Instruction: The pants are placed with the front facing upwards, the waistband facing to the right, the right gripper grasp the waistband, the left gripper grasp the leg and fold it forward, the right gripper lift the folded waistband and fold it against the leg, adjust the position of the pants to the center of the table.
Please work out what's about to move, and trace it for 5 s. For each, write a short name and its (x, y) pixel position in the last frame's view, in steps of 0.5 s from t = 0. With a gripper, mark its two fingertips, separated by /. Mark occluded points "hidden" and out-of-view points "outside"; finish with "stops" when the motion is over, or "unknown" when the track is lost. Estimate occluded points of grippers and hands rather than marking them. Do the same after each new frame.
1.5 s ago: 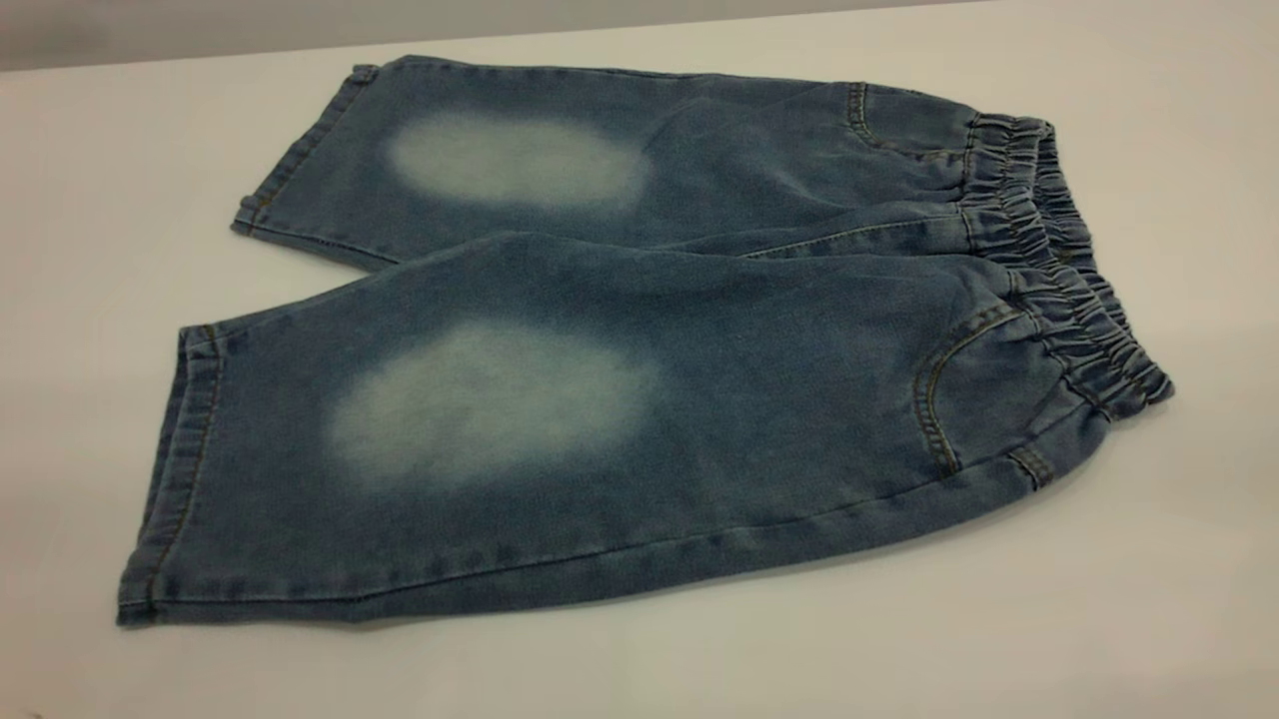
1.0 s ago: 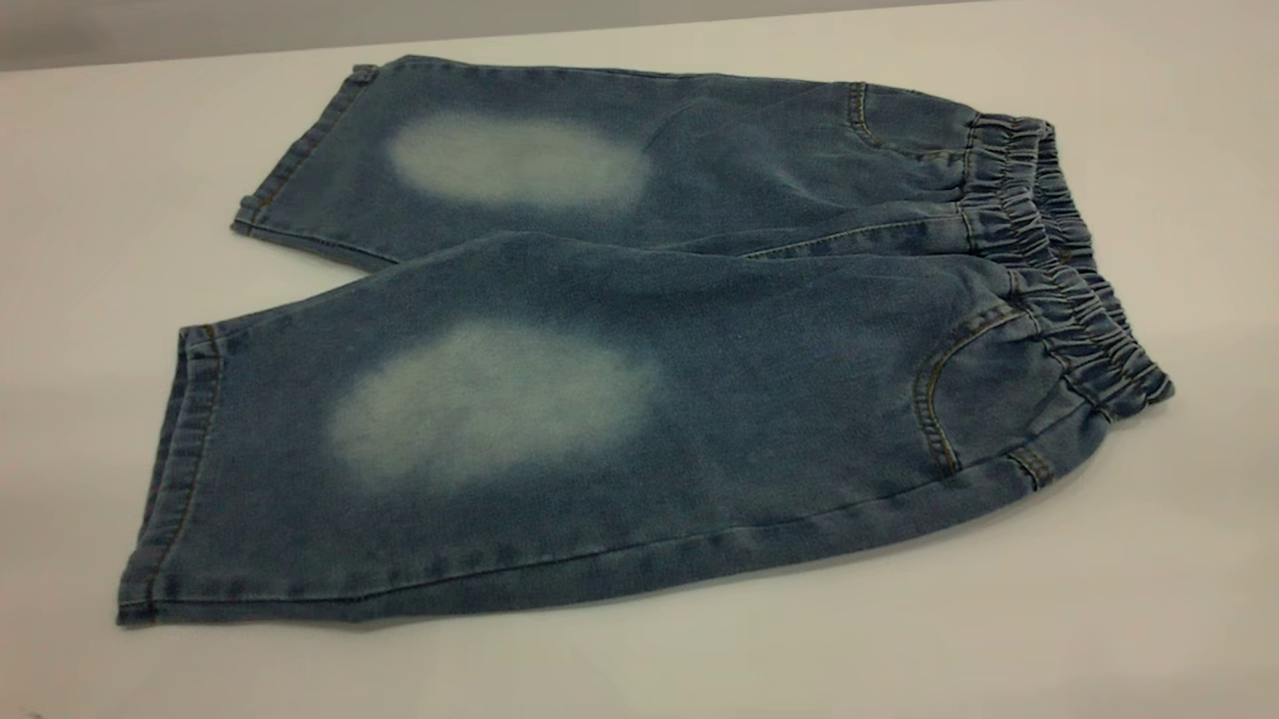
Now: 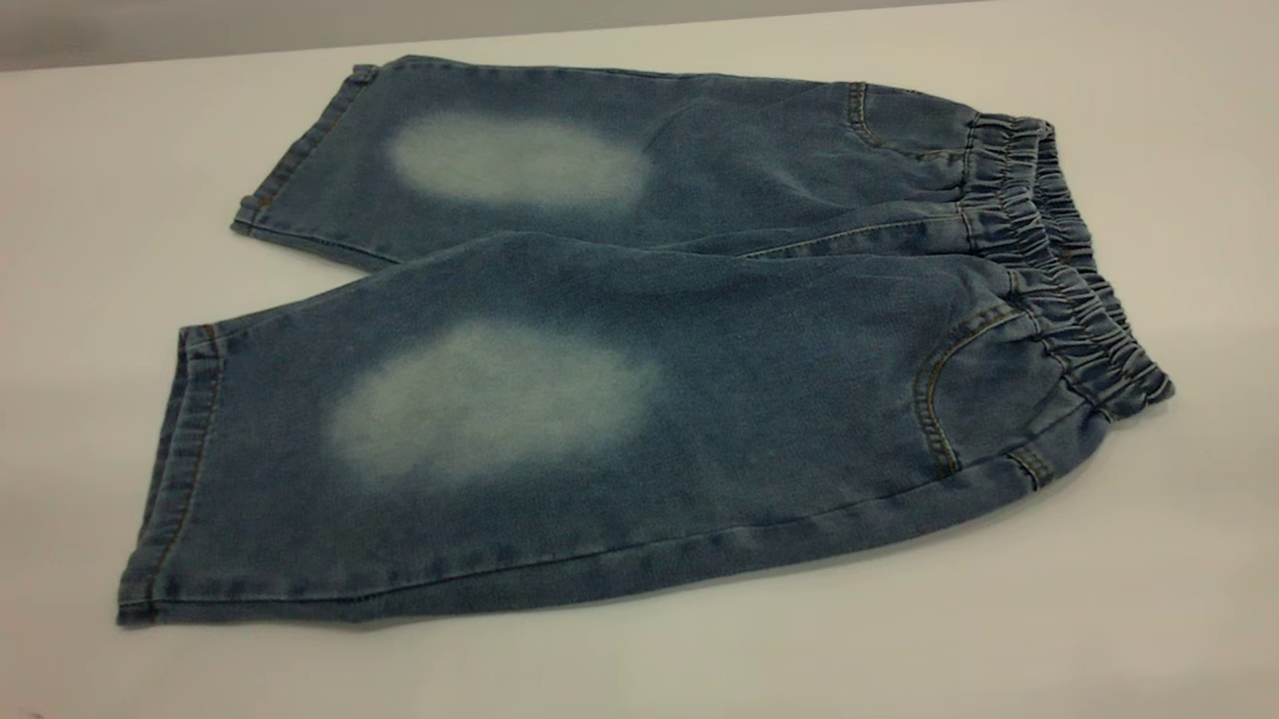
left gripper: outside outside outside (48, 124)/(62, 88) (198, 215)/(217, 183) (260, 234)/(280, 202) (262, 236)/(282, 204) (261, 237)/(281, 204) (260, 240)/(280, 207) (258, 284)/(278, 252) (254, 345)/(274, 318)
right gripper: outside outside outside (1255, 100)/(1277, 164) (1153, 185)/(1235, 247) (1093, 295)/(1180, 358) (1121, 358)/(1201, 422) (1117, 355)/(1183, 426) (1090, 330)/(1148, 406) (1085, 327)/(1128, 390) (1090, 334)/(1115, 376)

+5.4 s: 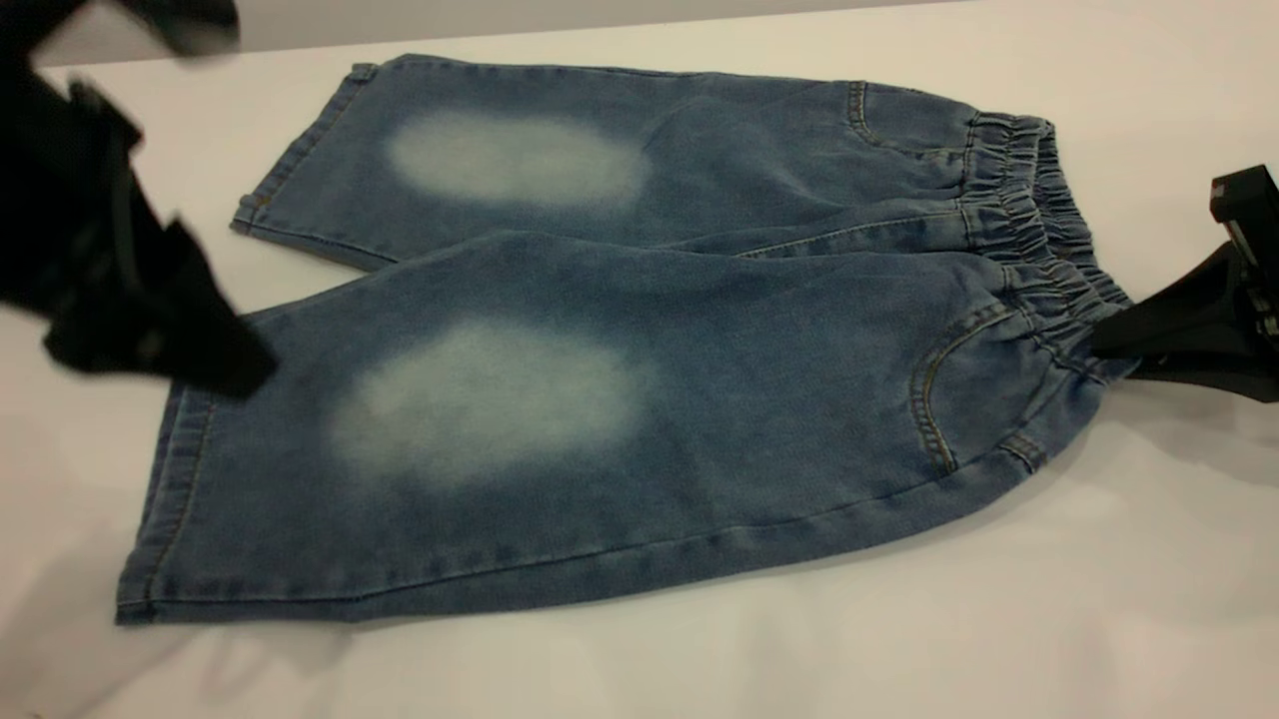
blue denim pants: (614, 342) (613, 342) (612, 342) (611, 342) (611, 342) (607, 358) (600, 379) (594, 385) (589, 336) (599, 242) (620, 172)
left gripper: (252, 389)/(272, 365) (211, 467)/(218, 443) (170, 545)/(165, 521) (172, 606)/(166, 561) (194, 624)/(187, 584) (176, 609)/(172, 579) (144, 588)/(146, 565) (94, 457)/(96, 434) (61, 221)/(62, 198) (71, 105)/(73, 87) (152, 64)/(164, 44)
right gripper: (1093, 340)/(1105, 365) (1089, 331)/(1102, 358) (1084, 322)/(1098, 351) (1080, 320)/(1096, 348) (1078, 317)/(1094, 346) (1072, 339)/(1088, 370) (1066, 371)/(1082, 402) (1064, 375)/(1081, 411) (1075, 319)/(1091, 358) (1076, 213)/(1091, 249) (1087, 144)/(1099, 174)

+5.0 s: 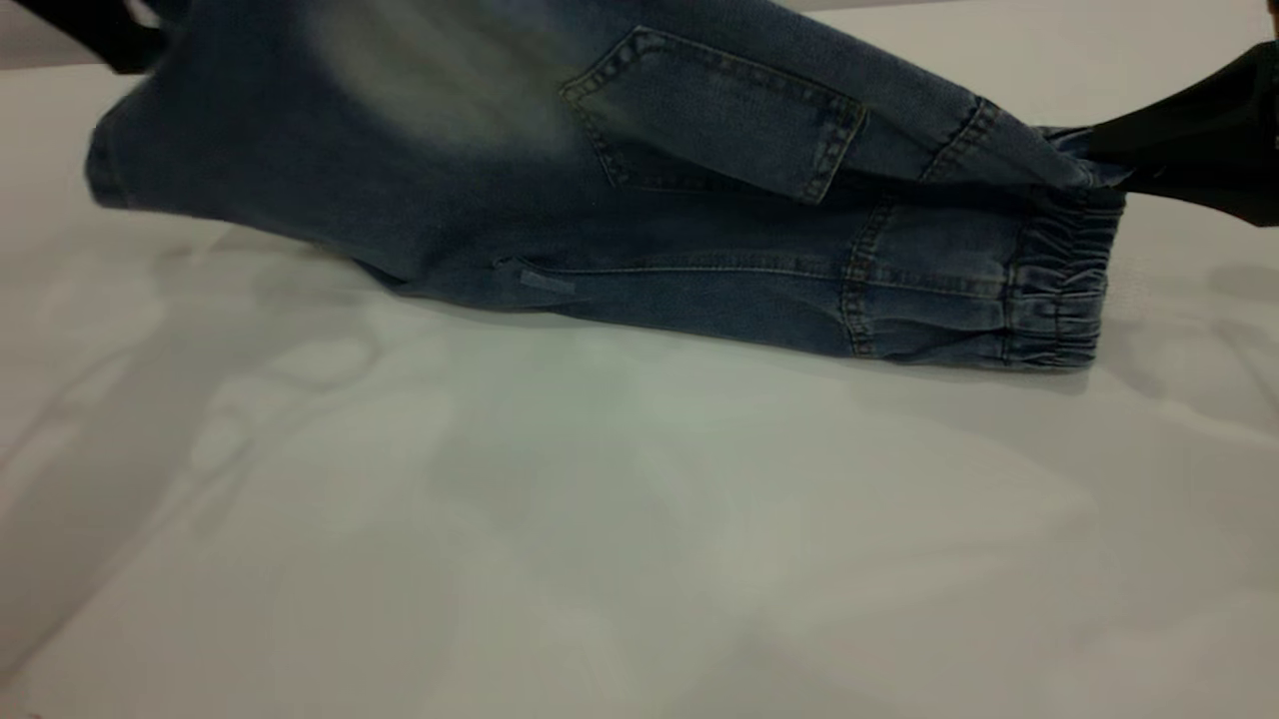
blue denim pants: (620, 172) (648, 176) (649, 180) (642, 205) (639, 214) (639, 214) (639, 212) (639, 209) (644, 206) (638, 204) (632, 182)
left gripper: (152, 64)/(164, 44) (240, 68)/(256, 50) (248, 78)/(264, 60) (274, 120)/(299, 103) (290, 125)/(318, 106) (295, 92)/(322, 70) (296, 76)/(322, 54) (297, 77)/(323, 54) (301, 79)/(327, 54) (329, 93)/(355, 70) (471, 249)/(497, 226)
right gripper: (1087, 144)/(1099, 174) (1097, 140)/(1109, 174) (1097, 140)/(1109, 178) (1078, 134)/(1093, 200) (1006, 191)/(1048, 272) (945, 230)/(1014, 335) (933, 224)/(1000, 348) (934, 212)/(989, 343) (961, 245)/(994, 320) (955, 221)/(979, 261) (930, 55)/(966, 94)

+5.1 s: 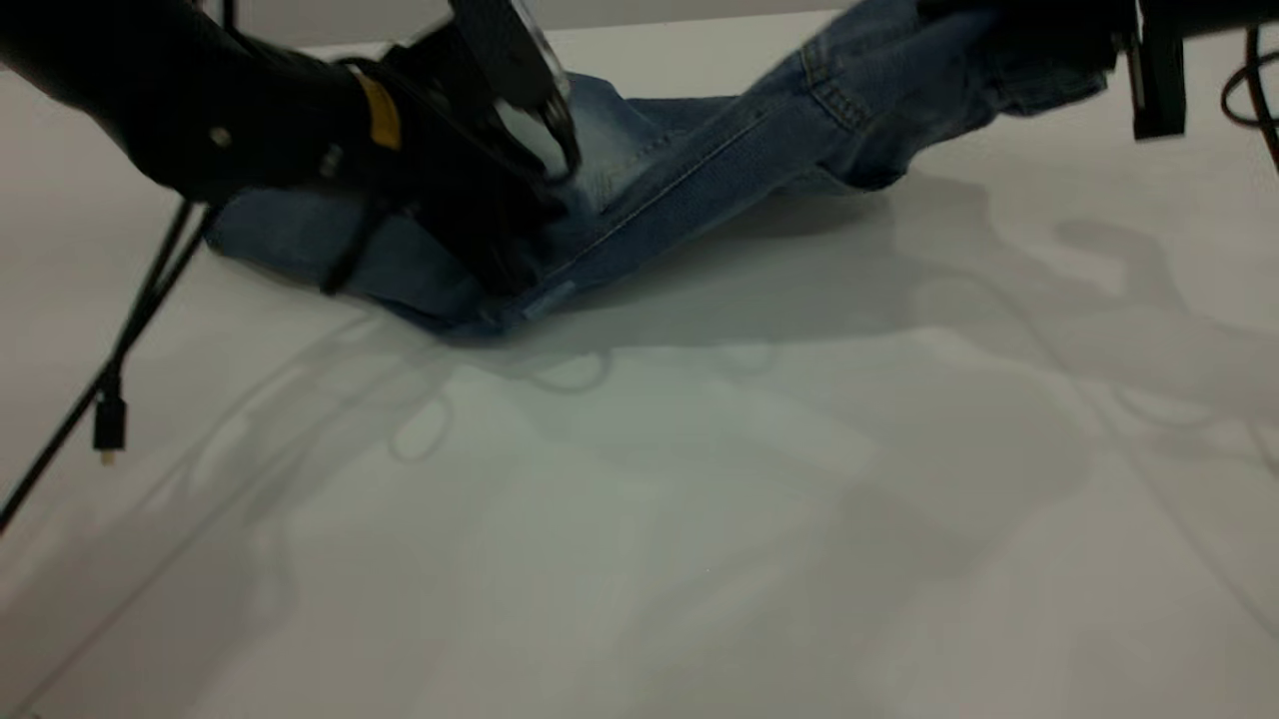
blue denim pants: (632, 176) (649, 196) (645, 196) (629, 197) (617, 199) (638, 210) (633, 217) (623, 236) (605, 238) (577, 247) (576, 256)
left gripper: (512, 296)/(538, 272) (618, 347)/(640, 323) (525, 243)/(549, 221) (490, 283)/(515, 263) (572, 330)/(597, 309) (632, 359)/(653, 337) outside outside outside outside outside
right gripper: (923, 8)/(963, 48) outside outside outside outside outside outside (598, 13)/(626, 29) (454, 25)/(482, 40) (348, 76)/(382, 90) (330, 81)/(400, 109)

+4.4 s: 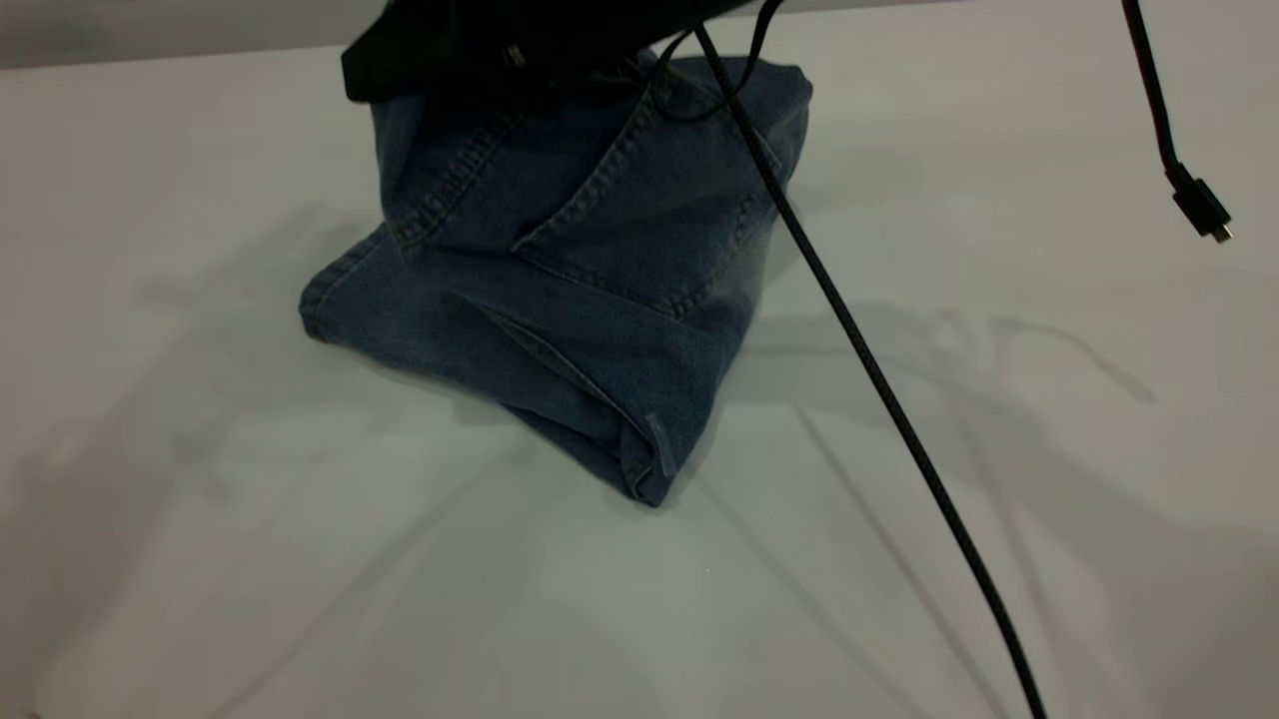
blue denim pants: (578, 246) (576, 255) (574, 264) (574, 270) (574, 270) (574, 270) (574, 272) (574, 272) (574, 272) (571, 276) (567, 287)
right gripper: (350, 76)/(380, 88) (333, 81)/(398, 107) (315, 85)/(416, 125) (316, 105)/(439, 147) (340, 143)/(469, 173) (376, 188)/(498, 209) (428, 242)/(526, 258) (408, 275)/(509, 291) (378, 251)/(479, 273) (366, 208)/(462, 236) (395, 255)/(491, 272)

